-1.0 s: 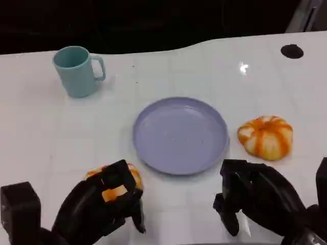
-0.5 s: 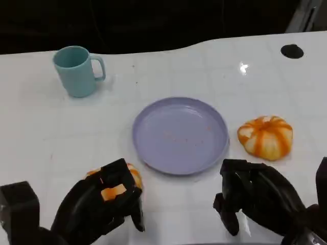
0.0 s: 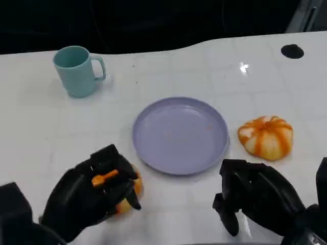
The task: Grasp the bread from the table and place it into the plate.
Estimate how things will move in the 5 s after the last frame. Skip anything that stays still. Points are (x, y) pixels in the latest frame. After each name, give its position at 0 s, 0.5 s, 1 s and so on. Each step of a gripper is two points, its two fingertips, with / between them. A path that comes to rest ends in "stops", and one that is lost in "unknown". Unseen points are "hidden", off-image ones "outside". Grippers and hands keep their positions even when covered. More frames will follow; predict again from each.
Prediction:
orange-striped round bread: (113, 187) (113, 187) (113, 187) (113, 187) (113, 187) (110, 184) (106, 167) (109, 134) (140, 103) (169, 112) (179, 136)
left gripper: (139, 208)/(136, 177) (136, 211)/(142, 152) (128, 211)/(138, 152) (119, 210)/(132, 158) (120, 209)/(128, 165) (120, 198)/(120, 168) (107, 188)/(110, 162) (104, 162)/(111, 139) (131, 131)/(141, 111) (156, 134)/(169, 112) (162, 148)/(177, 120)

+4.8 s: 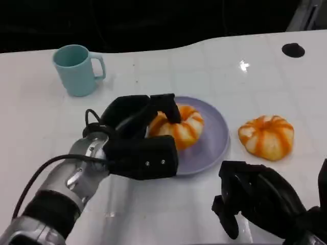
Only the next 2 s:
orange-striped round bread: (176, 128) (183, 149) stops
left gripper: (161, 144)/(177, 122) (162, 154)/(177, 116) (163, 152)/(175, 120) (161, 161)/(169, 133) (151, 216)/(143, 182)

